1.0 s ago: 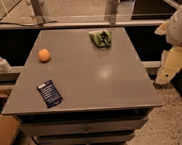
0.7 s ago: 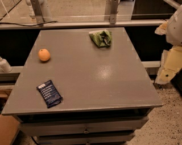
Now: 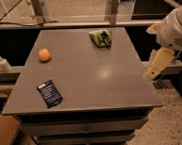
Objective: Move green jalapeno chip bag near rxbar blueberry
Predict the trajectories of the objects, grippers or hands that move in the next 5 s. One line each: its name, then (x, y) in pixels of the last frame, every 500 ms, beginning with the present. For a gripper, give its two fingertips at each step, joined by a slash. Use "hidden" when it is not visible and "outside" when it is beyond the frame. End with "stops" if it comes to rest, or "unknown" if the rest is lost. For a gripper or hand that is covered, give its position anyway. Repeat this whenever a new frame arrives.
green jalapeno chip bag: (101, 38) (101, 38) (101, 38) (101, 38) (101, 38) (101, 38) (101, 38) (101, 37) (100, 36) (99, 34) (97, 35)
robot gripper with yellow fingers: (146, 78)/(147, 31) (132, 69)/(138, 26) (121, 62)/(129, 23) (114, 57)/(123, 21) (109, 53)/(119, 22) (100, 48)/(112, 23) (96, 43)/(105, 25) (94, 38)/(98, 29) (96, 33)/(97, 29) (96, 28)/(97, 25) (95, 27)/(96, 24)

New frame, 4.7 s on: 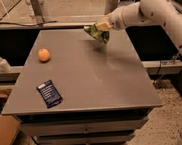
green jalapeno chip bag: (98, 33) (96, 36) (94, 37) (88, 39) (77, 49) (65, 62) (55, 71) (48, 74) (47, 72) stops
robot gripper with yellow fingers: (96, 26)/(97, 24) (95, 28)/(95, 25) (92, 28)/(93, 25) (87, 30)/(88, 26) (76, 40)/(77, 36) (64, 55)/(65, 50) (53, 66)/(54, 60) (46, 71)/(47, 65) (45, 70)/(46, 63) (48, 73)/(49, 60) (56, 81)/(56, 50)

